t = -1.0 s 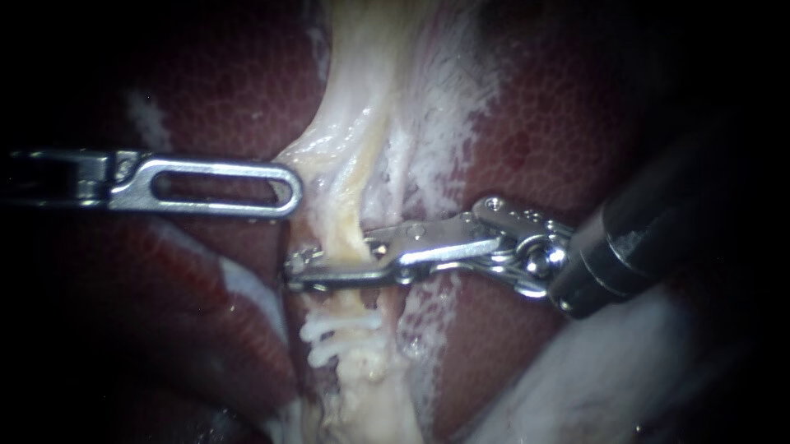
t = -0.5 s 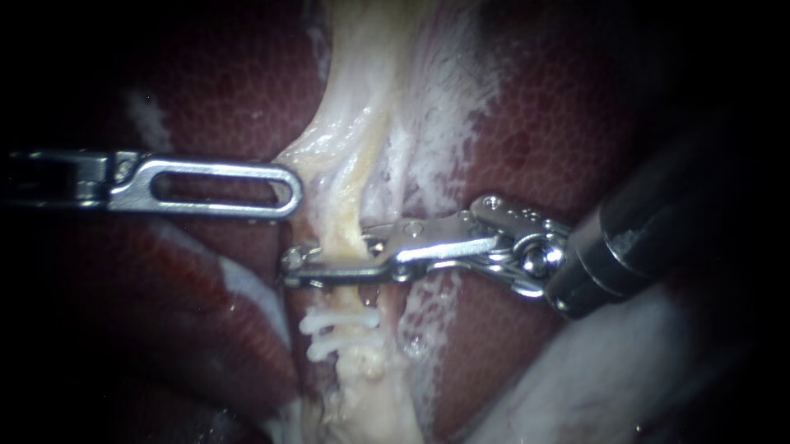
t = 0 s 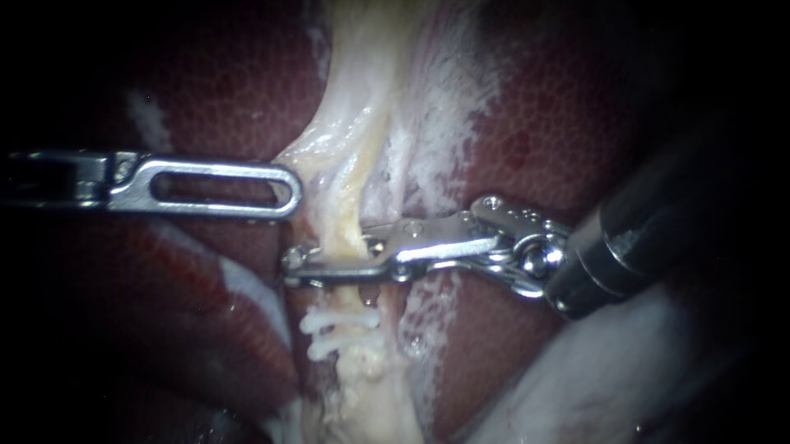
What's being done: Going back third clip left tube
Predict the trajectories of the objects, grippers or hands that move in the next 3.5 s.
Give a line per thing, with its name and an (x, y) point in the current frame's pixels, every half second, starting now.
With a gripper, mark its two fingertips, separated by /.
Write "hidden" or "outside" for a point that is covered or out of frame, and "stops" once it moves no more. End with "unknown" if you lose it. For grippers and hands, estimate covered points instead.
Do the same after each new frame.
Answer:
white surgical clip: (331, 260) (333, 263) (334, 266) (334, 267) (334, 268) (342, 268) (351, 268) (358, 268)
pale yellowish duct: (341, 226) (339, 226) (341, 228) (341, 228) (341, 228) (348, 229) (357, 231) (364, 232)
left gripper: (302, 192)/(296, 197) (301, 192)/(295, 197) (300, 192)/(294, 197) (299, 191)/(293, 196) (299, 190)/(293, 195) (309, 193)/(303, 197) (323, 196)/(316, 200) (333, 199)/(327, 202)
right gripper: (288, 254)/(285, 276) (301, 245)/(310, 318) (373, 233)/(379, 311) (428, 212)/(433, 295) (484, 190)/(487, 278) (492, 189)/(495, 278) (489, 193)/(491, 283) (486, 196)/(489, 286)

